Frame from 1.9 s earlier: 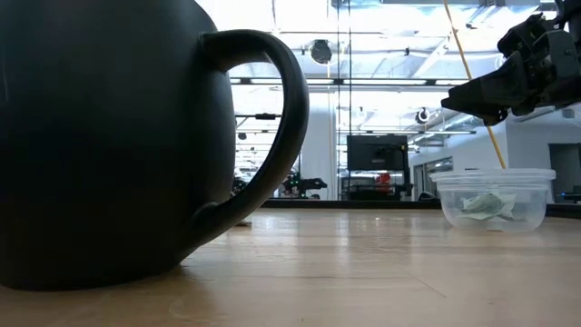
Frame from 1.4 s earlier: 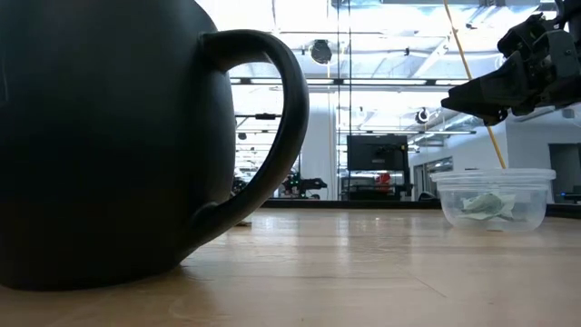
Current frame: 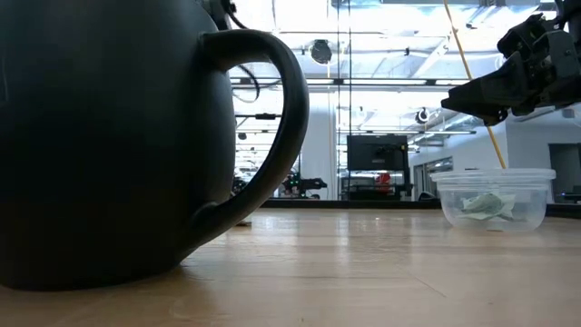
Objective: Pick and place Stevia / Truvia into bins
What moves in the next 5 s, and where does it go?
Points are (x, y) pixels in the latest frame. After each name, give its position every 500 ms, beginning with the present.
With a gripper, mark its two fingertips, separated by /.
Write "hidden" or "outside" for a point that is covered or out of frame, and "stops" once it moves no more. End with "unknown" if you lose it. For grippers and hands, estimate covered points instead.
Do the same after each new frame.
left gripper: (172, 182)/(195, 180) (177, 200)/(200, 196) (189, 207)/(209, 203) (192, 216)/(211, 213) (196, 220)/(208, 217) (200, 223)/(206, 222) (186, 182)/(193, 180) outside outside outside (195, 163)/(216, 161)

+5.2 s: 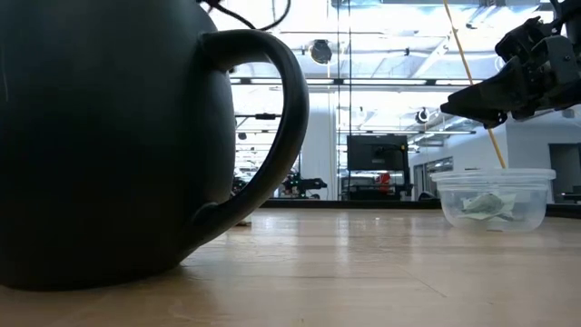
small sweetener packet: (234, 223) (246, 216) hidden hidden hidden hidden hidden hidden hidden hidden hidden
right gripper: (440, 108)/(448, 97) (440, 109)/(448, 98) (440, 109)/(448, 98) (440, 109)/(448, 98) (440, 110)/(448, 98) (440, 110)/(448, 98) (440, 106)/(447, 93) (438, 90)/(446, 74) (442, 87)/(453, 71) (450, 80)/(464, 64) (446, 83)/(457, 69)
left gripper: (195, 163)/(216, 161) (225, 207)/(237, 204) (209, 175)/(217, 172) (182, 123)/(188, 121) outside outside outside outside outside outside outside

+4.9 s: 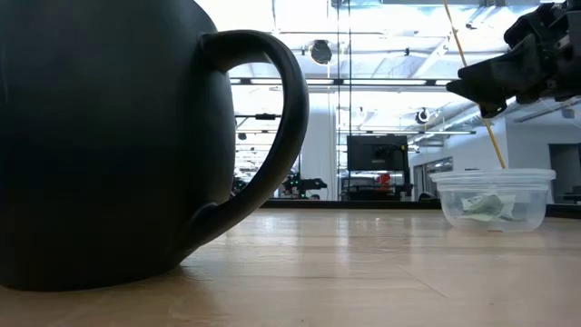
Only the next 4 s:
right gripper: (446, 86)/(458, 73) (445, 70)/(456, 56) stops

